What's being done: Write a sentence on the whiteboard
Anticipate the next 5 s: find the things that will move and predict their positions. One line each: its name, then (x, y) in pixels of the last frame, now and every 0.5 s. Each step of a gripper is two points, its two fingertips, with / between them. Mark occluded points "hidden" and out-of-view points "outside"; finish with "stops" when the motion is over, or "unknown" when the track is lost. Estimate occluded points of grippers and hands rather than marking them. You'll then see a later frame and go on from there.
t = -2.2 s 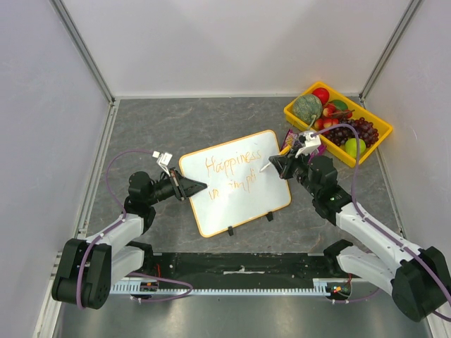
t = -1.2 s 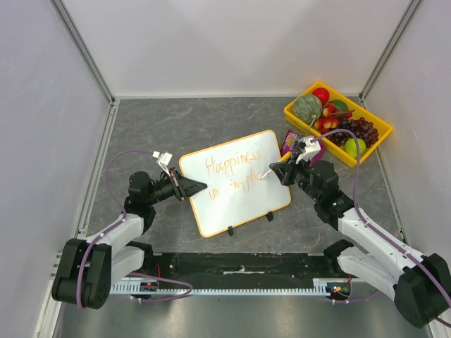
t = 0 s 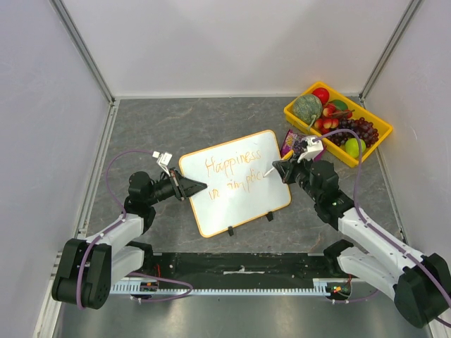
white marker with orange cap: (278, 164) (278, 161) (277, 157) (280, 159) (280, 161) (281, 159) (281, 158) (284, 156) (283, 155) (282, 157) (283, 163)
robot's right gripper: (277, 162)/(277, 162) (277, 158)/(277, 158) (275, 153)/(275, 153) (279, 156)/(279, 156) (278, 159)/(278, 159) (279, 158)/(279, 158) (280, 157)/(280, 157) (284, 156)/(284, 156) (280, 153)/(280, 153) (280, 155)/(280, 155) (280, 161)/(280, 161)

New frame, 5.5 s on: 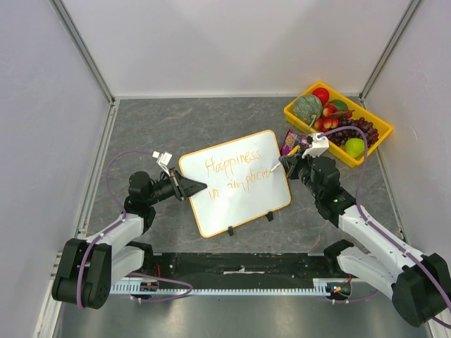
white marker with orange cap: (285, 159) (285, 156) (287, 162) (289, 154) (288, 156) (288, 164) (286, 171) (290, 169) (290, 168) (293, 173) (292, 187)
robot's left gripper: (205, 185)/(205, 185) (205, 185)/(205, 185) (205, 185)/(205, 185) (205, 185)/(205, 185) (205, 185)/(205, 185) (205, 185)/(205, 185) (205, 185)/(205, 185) (205, 185)/(205, 185) (205, 185)/(205, 185) (195, 191)/(202, 192) (170, 179)/(184, 177)
robot's right gripper: (283, 157)/(283, 157) (283, 154)/(283, 154) (286, 160)/(286, 160) (288, 152)/(288, 152) (287, 154)/(287, 154) (286, 162)/(286, 162) (284, 170)/(284, 170) (289, 168)/(289, 168) (287, 165)/(287, 165) (292, 168)/(292, 168) (289, 187)/(289, 187)

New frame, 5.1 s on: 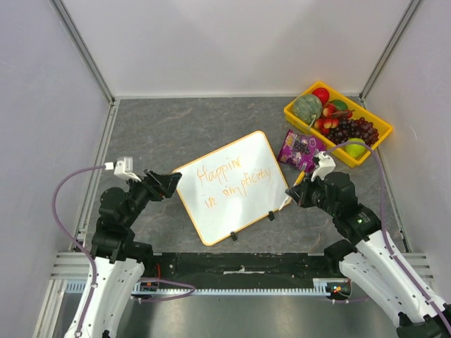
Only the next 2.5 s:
white marker with orange cap: (292, 192) (286, 211) (285, 224) stops
robot's left gripper: (165, 174)/(179, 173) (172, 159)/(189, 160) (189, 161)/(203, 165) (190, 159)/(205, 162) (168, 158)/(188, 156) (151, 164)/(174, 158)
robot's right gripper: (289, 190)/(289, 190) (283, 210)/(283, 210) (280, 218)/(287, 219) (279, 198)/(299, 201) (291, 171)/(315, 172) (302, 163)/(328, 164)

